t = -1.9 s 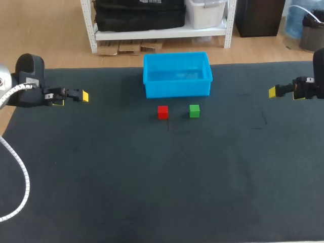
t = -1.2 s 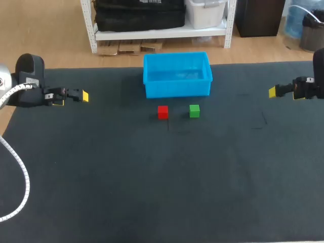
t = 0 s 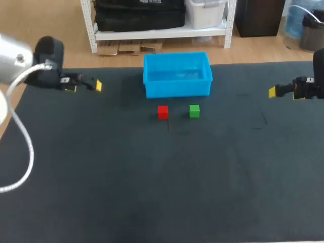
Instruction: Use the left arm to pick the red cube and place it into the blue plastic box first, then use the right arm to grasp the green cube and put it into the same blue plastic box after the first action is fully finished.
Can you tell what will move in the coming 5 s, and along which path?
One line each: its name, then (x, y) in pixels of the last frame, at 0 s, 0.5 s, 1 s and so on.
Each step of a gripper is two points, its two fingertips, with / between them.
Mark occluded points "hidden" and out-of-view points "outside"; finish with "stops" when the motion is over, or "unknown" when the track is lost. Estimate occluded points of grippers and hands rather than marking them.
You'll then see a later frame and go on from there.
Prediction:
robot's left gripper: (74, 89)/(98, 89) (102, 80)/(128, 80) (108, 83)/(136, 83) (109, 82)/(137, 83) (126, 84)/(154, 82) (142, 90)/(170, 89) (145, 101)/(172, 100) (147, 108)/(173, 108) (146, 113)/(172, 112) (153, 113)/(168, 112) (156, 113)/(165, 113)

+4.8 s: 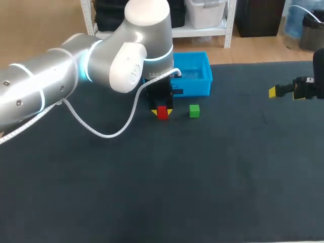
red cube: (163, 112) (160, 99) (157, 86) (155, 72) (152, 64) (153, 61) (157, 65) (159, 74) (159, 82) stops
robot's left gripper: (156, 113)/(165, 113) (158, 105)/(167, 105) (156, 81)/(166, 82) (149, 73)/(159, 74) (140, 61)/(150, 61) (148, 62)/(157, 62) (152, 65)/(161, 66) (148, 66)/(166, 66) (149, 61)/(175, 64) (144, 67)/(171, 72) (127, 95)/(155, 100)

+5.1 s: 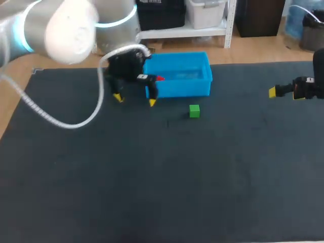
robot's left gripper: (121, 99)/(149, 104) (103, 108)/(131, 115) (96, 104)/(123, 110) (96, 101)/(121, 107) stops
robot's right gripper: (270, 96)/(293, 97) (270, 96)/(293, 97) (270, 96)/(293, 97) (270, 96)/(293, 97) (270, 96)/(293, 97) (245, 109)/(268, 105) (207, 113)/(234, 108) (197, 112)/(226, 104) (196, 113)/(226, 104) (191, 101)/(220, 95) (184, 102)/(213, 97)

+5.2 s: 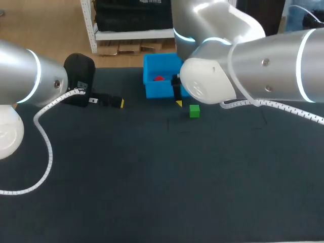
green cube: (194, 111) (194, 111) (194, 111) (194, 111) (195, 108) (198, 100) (199, 84) (197, 77) (187, 68) (181, 61) hidden
robot's right gripper: (183, 105)/(211, 101) (182, 107)/(209, 105) (181, 110)/(207, 108) (183, 112)/(208, 110) (193, 113)/(203, 112) (192, 100)/(202, 100) (193, 78)/(203, 78) (192, 76)/(202, 76) (180, 67)/(190, 67) (177, 60)/(186, 60) (182, 66)/(191, 66)

